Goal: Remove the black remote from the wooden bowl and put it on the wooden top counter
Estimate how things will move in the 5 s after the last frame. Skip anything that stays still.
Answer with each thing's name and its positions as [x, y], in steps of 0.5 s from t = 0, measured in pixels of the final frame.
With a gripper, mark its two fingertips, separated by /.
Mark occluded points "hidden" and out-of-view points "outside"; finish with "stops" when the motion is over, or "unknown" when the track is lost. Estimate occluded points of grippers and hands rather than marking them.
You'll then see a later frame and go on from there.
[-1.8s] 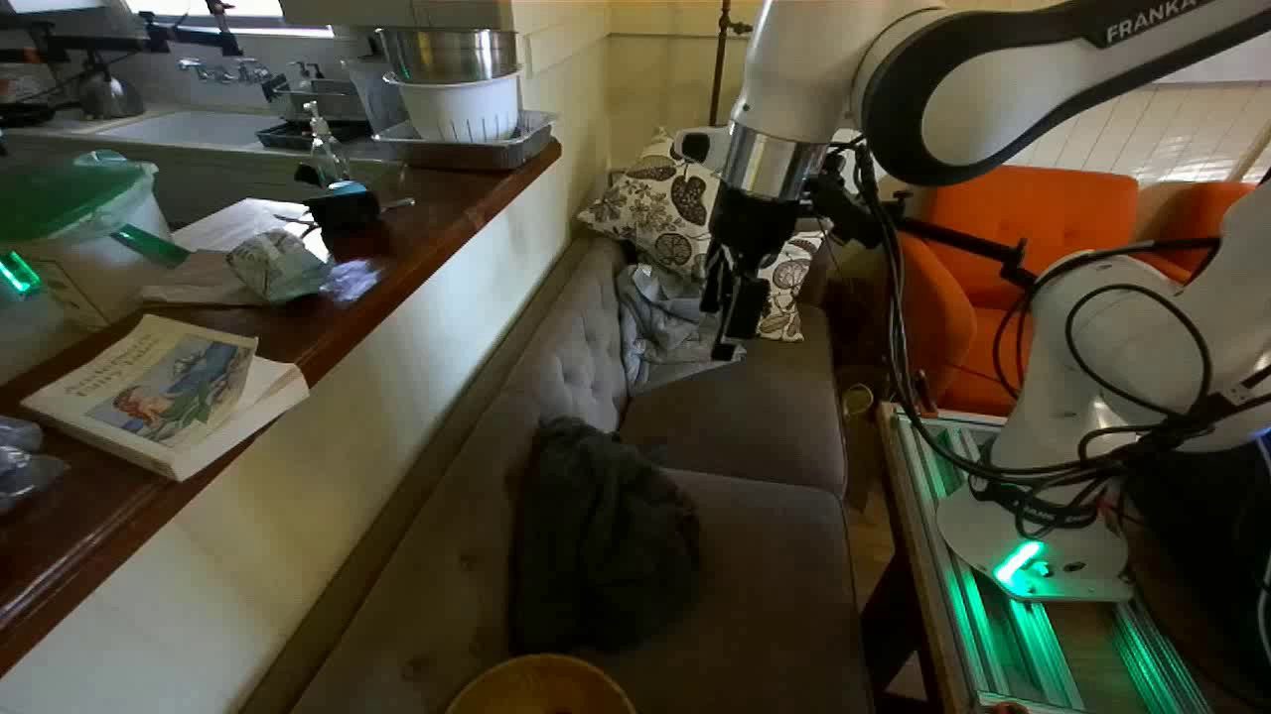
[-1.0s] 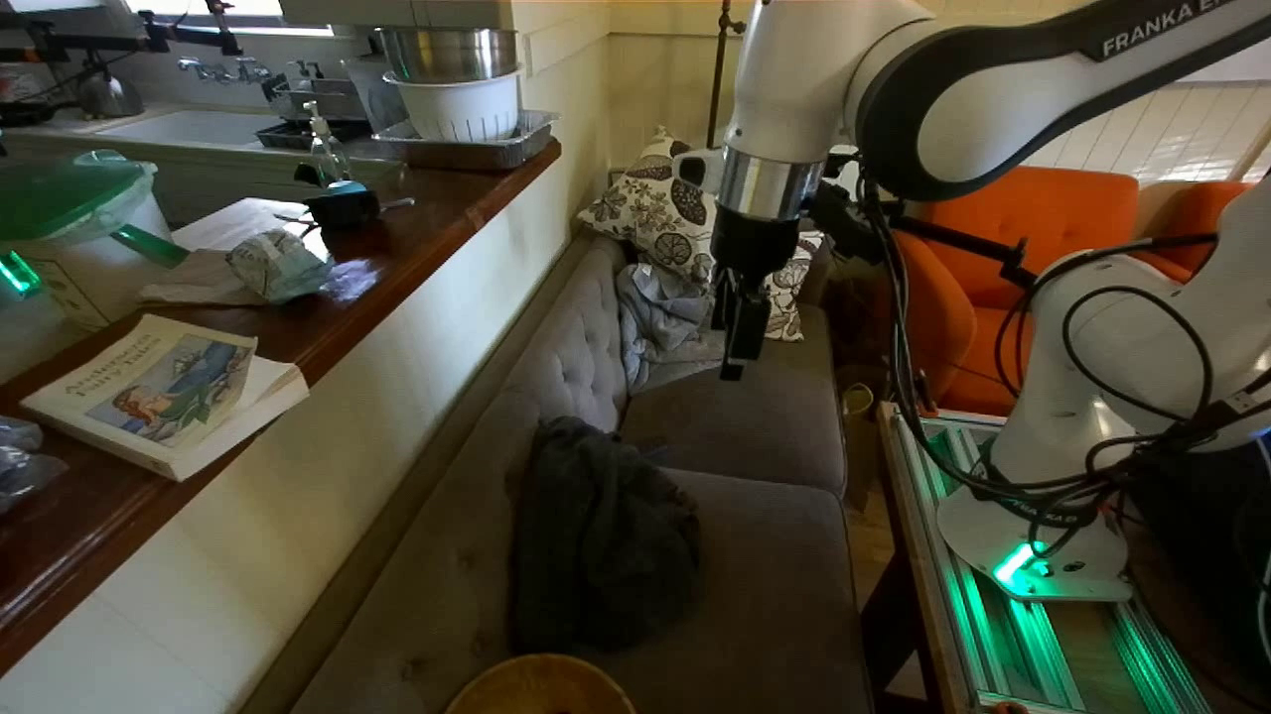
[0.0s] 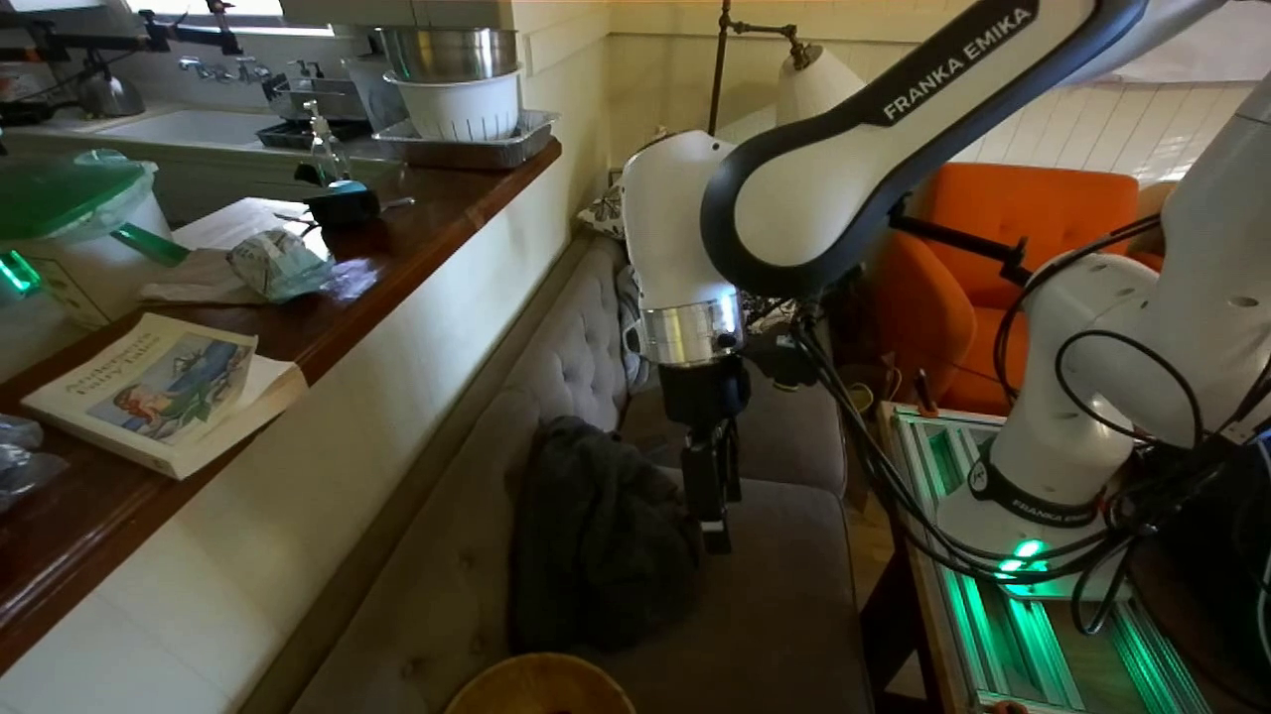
gripper: [731, 500]/[719, 547] [727, 525]/[701, 566] [755, 635]/[720, 673] outside outside [694, 712]/outside [590, 707]/outside outside outside outside outside

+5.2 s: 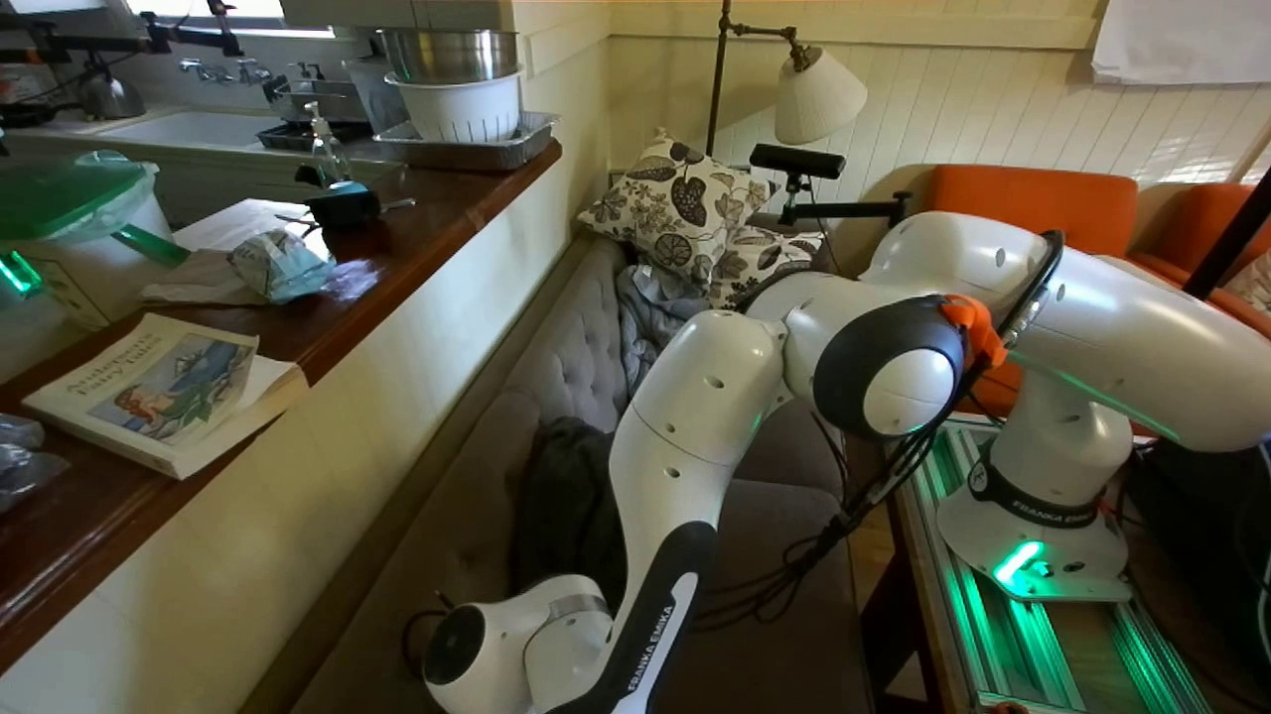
gripper: outside outside outside outside outside outside outside outside outside [538, 669]/[573, 670] [553, 639]/[587, 642]

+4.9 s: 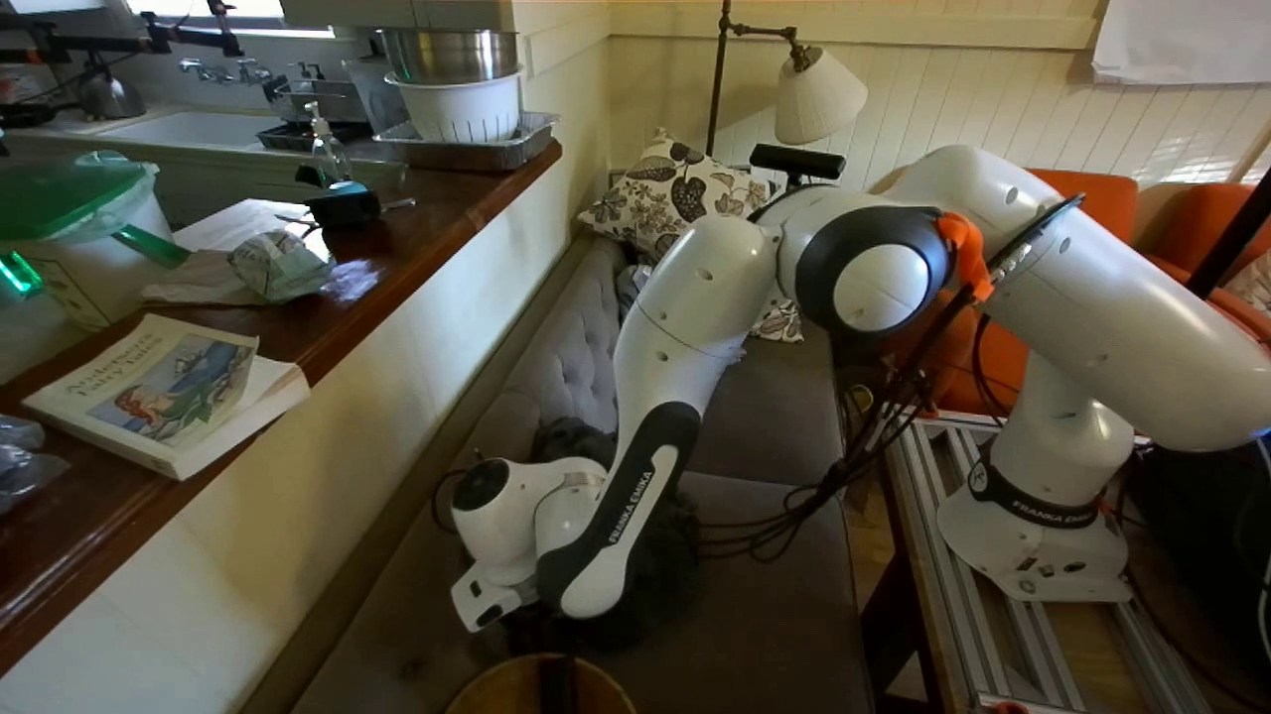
gripper: [542, 637]/[578, 640] [573, 667]/[630, 671] [551, 709]/outside outside outside [506, 705]/outside [521, 680]/[575, 687] [525, 675]/[578, 679] [531, 677]/[569, 679] [528, 686]/[546, 686] [515, 641]/[530, 642]

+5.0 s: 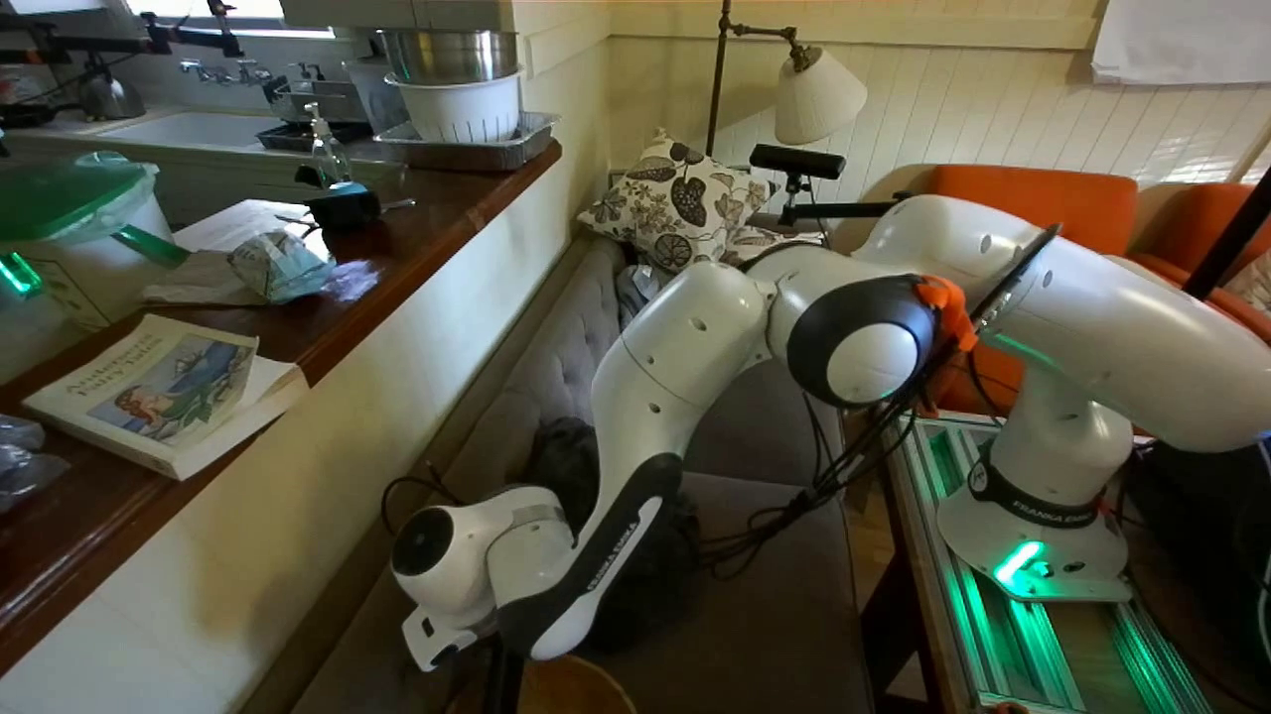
black remote: [502, 686] [497, 626] [508, 559] [523, 487] [537, 424] [541, 421] [526, 388] [471, 307] [421, 278] [415, 276] [393, 253]
gripper: [515, 641]/[530, 642] [520, 595]/[533, 600] [530, 549]/[541, 558] [539, 482]/[547, 494] [558, 429]/[566, 442] [566, 428]/[574, 442] [555, 401]/[563, 415] [499, 308]/[508, 323] [454, 277]/[464, 292] [459, 286]/[468, 301] [447, 264]/[454, 280]

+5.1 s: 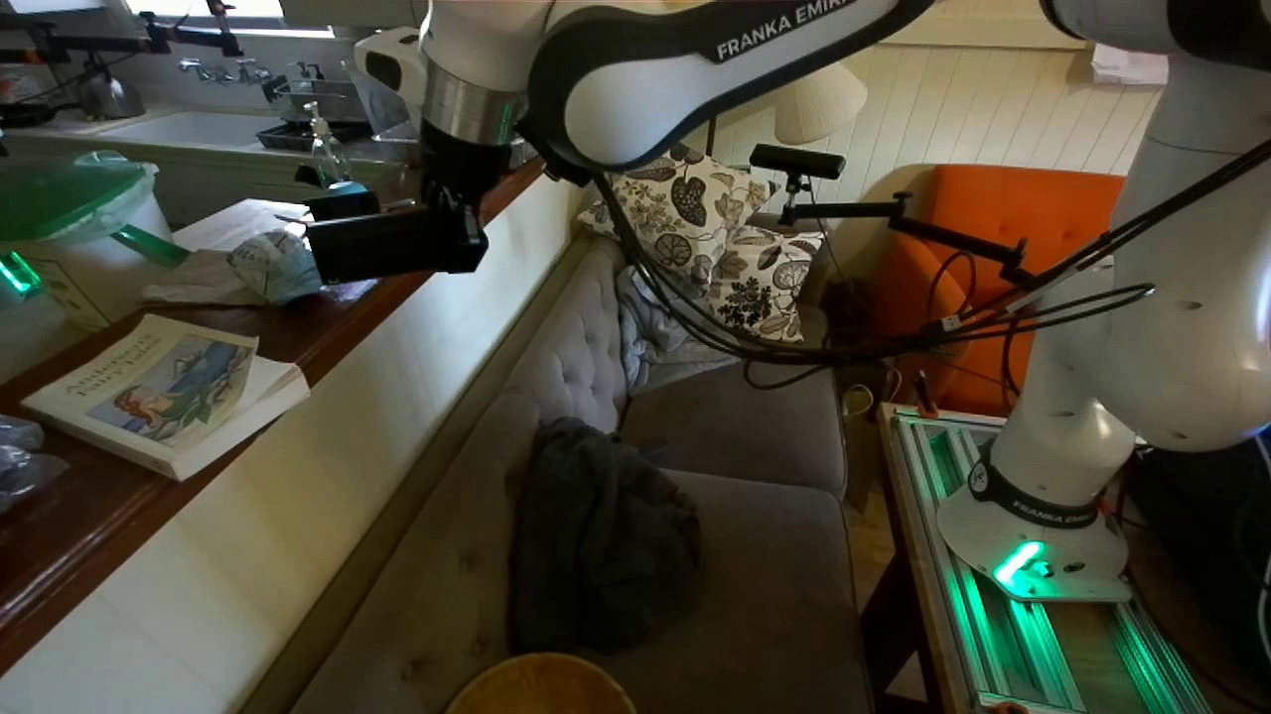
black remote: [383, 244] [370, 236] [387, 234] [385, 242] [320, 270] [315, 293] [303, 283] [292, 272] [264, 270] [250, 263] [236, 273]
gripper: [439, 255]/[444, 270] [428, 246]/[433, 261] [448, 241]/[451, 256] [449, 248]/[449, 263] [395, 284]/[390, 299] [391, 307]/[384, 322] [366, 313]/[351, 328] [354, 302]/[338, 315] [311, 308]/[290, 320] [304, 301]/[285, 313] [285, 307]/[270, 321]

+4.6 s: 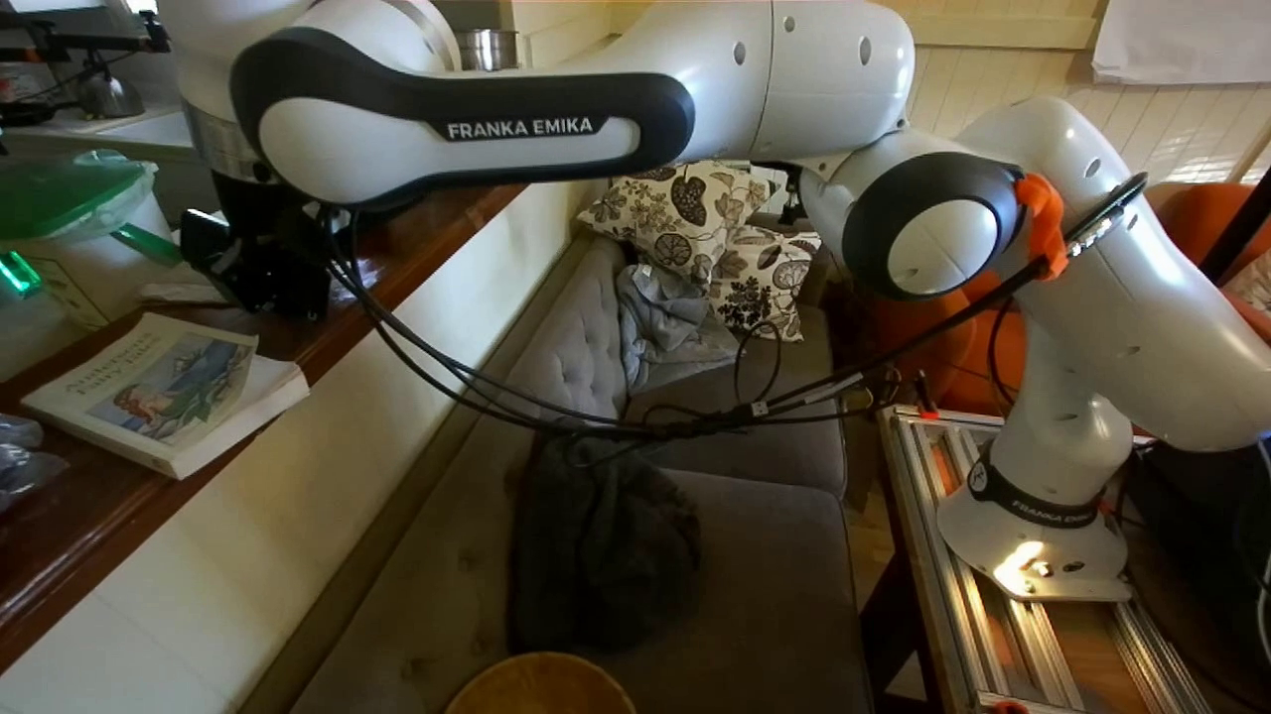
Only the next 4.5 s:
black remote: [248, 262] [232, 276] [217, 290] [217, 290] [224, 295] [222, 323] [222, 339] stops
paperback book: [165, 393] [163, 395] [162, 398] [161, 399] [152, 407] [134, 420] [124, 426] stops
gripper: [300, 299]/[282, 311] [284, 311]/[269, 326] [279, 320]/[264, 335] [268, 326]/[252, 340] [278, 319]/[260, 331] [271, 338]/[243, 359] [280, 327]/[226, 367] [290, 292]/[216, 340] [350, 183]/[300, 224] [388, 179]/[368, 215]

